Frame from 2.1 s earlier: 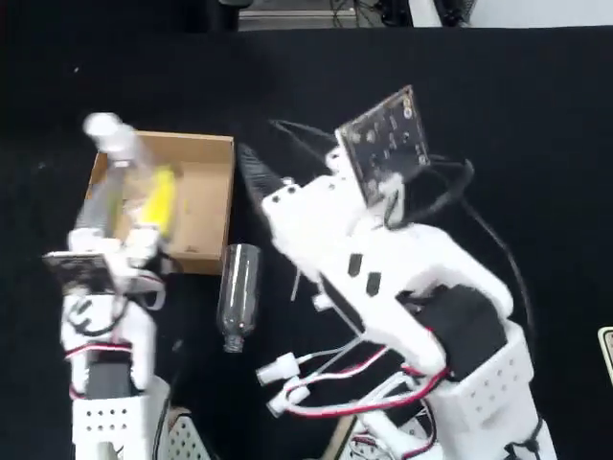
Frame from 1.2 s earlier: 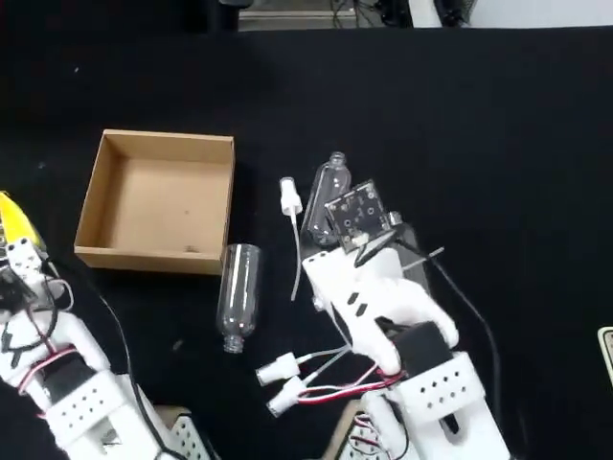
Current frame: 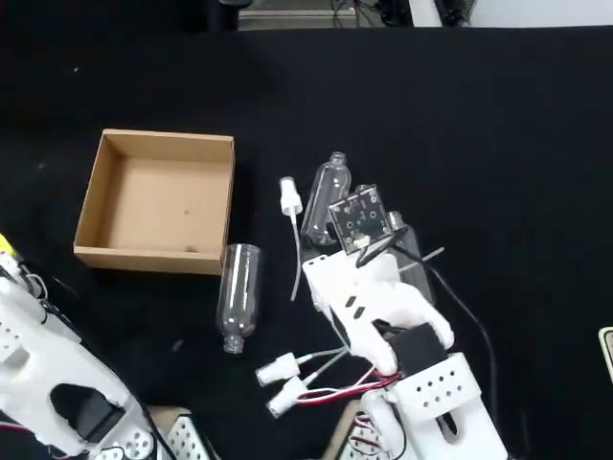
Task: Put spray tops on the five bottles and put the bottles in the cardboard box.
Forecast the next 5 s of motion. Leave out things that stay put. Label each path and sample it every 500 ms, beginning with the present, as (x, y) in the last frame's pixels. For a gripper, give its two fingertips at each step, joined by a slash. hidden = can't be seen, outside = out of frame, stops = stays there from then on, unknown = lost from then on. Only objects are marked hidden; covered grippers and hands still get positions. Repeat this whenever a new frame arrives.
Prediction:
clear plastic bottle: hidden hidden hidden hidden hidden hidden hidden (104, 143) (112, 143) (118, 150) (116, 155)
white spray top: hidden hidden hidden hidden hidden hidden hidden (92, 104) (96, 106) (102, 115) (101, 120)
left gripper: outside outside outside outside outside outside (14, 147)/(22, 132) (81, 113)/(129, 106) (88, 118)/(134, 107) (94, 126)/(137, 117) (92, 129)/(135, 119)

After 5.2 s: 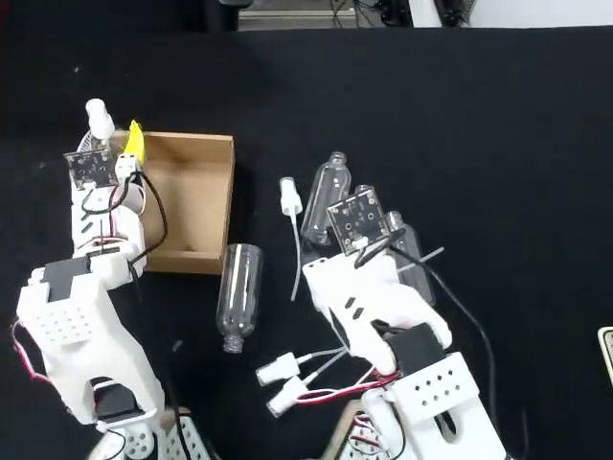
left gripper: (92, 129)/(134, 120) (93, 128)/(135, 120) (96, 129)/(148, 121) (92, 129)/(145, 122) (84, 131)/(139, 123) (81, 135)/(137, 126) (74, 150)/(132, 141) (69, 175)/(128, 167) (59, 199)/(107, 190) (157, 258)/(205, 259) (213, 286)/(265, 292)
right gripper: (303, 238)/(331, 226) (303, 238)/(331, 226) (303, 238)/(331, 226) (303, 238)/(331, 226) (303, 238)/(331, 226) (303, 238)/(331, 226) (303, 238)/(331, 226) (303, 238)/(331, 226) (312, 235)/(340, 224) (350, 224)/(376, 217) (361, 221)/(387, 216)

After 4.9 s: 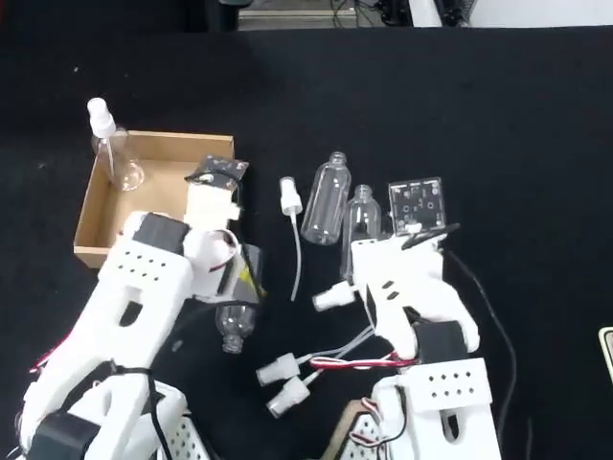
clear plastic bottle: (239, 296) (239, 296) (242, 302) (210, 296) (129, 306) (37, 320) (13, 325) stops
left gripper: (213, 286)/(264, 292) (216, 286)/(269, 291) (228, 294)/(269, 309) (189, 293)/(223, 309) (112, 297)/(140, 322) (25, 304)/(47, 337) (2, 306)/(23, 342) (0, 305)/(38, 355) (24, 295)/(39, 356) (55, 284)/(35, 354) (58, 274)/(31, 351)
right gripper: (361, 221)/(387, 216) (361, 221)/(387, 216) (361, 221)/(387, 216) (361, 221)/(387, 216) (361, 221)/(387, 216) (361, 221)/(387, 216) (361, 221)/(387, 216) (361, 221)/(387, 216) (361, 221)/(379, 217) (360, 221)/(370, 219) (360, 220)/(366, 219)

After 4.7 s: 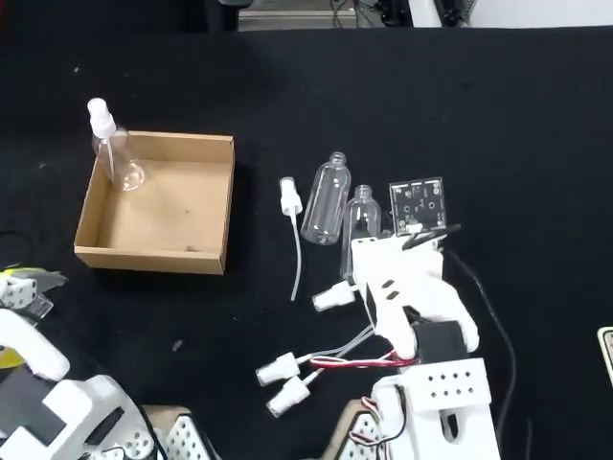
clear plastic bottle: (9, 325) (9, 325) (8, 322) (6, 332) (4, 332) (4, 331) (4, 331) (3, 325) (3, 316) (6, 293) (8, 294)
left gripper: (67, 279)/(34, 353) (52, 271)/(29, 350) (20, 286)/(14, 343) (16, 296)/(11, 350) (12, 298)/(11, 351) (7, 302)/(12, 350) (2, 306)/(13, 350) (0, 315)/(19, 333) (0, 328)/(29, 304) (0, 316)/(38, 314) (3, 312)/(39, 315)

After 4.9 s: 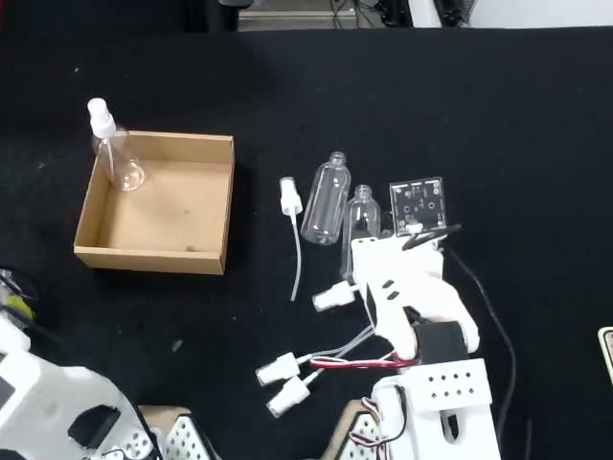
clear plastic bottle: (5, 292) (21, 302) (81, 321) (86, 323) (90, 325) (91, 326) (91, 326) (77, 288) (122, 246) (181, 206) (197, 202)
white spray top: (347, 291) (347, 291) (347, 291) (348, 290) (350, 289) hidden hidden (326, 153) (294, 104) (255, 43) (193, 35)
left gripper: (0, 311)/(34, 317) (16, 314)/(58, 307) (67, 320)/(107, 305) (71, 322)/(112, 306) (76, 324)/(116, 308) (77, 325)/(117, 309) (77, 325)/(117, 309) (61, 290)/(105, 278) (108, 243)/(154, 237) (170, 195)/(219, 194) (186, 188)/(235, 190)
right gripper: (360, 220)/(366, 219) (358, 219)/(364, 218) (321, 279)/(328, 264) (330, 290)/(333, 268) (339, 301)/(338, 272) (340, 297)/(339, 279) (332, 275)/(334, 261) (311, 181)/(330, 165) (276, 101)/(303, 86) (238, 29)/(271, 14) (169, 24)/(204, 3)

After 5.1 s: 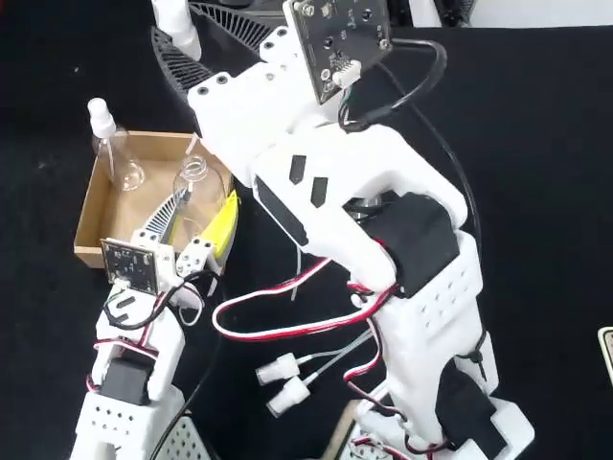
clear plastic bottle: (198, 203) (198, 204) (198, 205) (198, 204) (134, 195) (10, 228) hidden hidden hidden hidden hidden
white spray top: (179, 36) (179, 65) (167, 134) (185, 151) (107, 143) hidden hidden hidden hidden hidden hidden
left gripper: (187, 189)/(236, 191) (187, 190)/(236, 191) (187, 190)/(236, 191) (187, 189)/(236, 191) (120, 181)/(168, 179) (0, 229)/(21, 205) (0, 240)/(0, 214) (0, 239)/(0, 213) (0, 253)/(0, 228) outside outside
right gripper: (153, 27)/(189, 4) (156, 63)/(187, 41) (133, 119)/(175, 90) (314, 117)/(340, 99) (378, 175)/(400, 170) (349, 223)/(372, 215) (314, 255)/(337, 244) stops

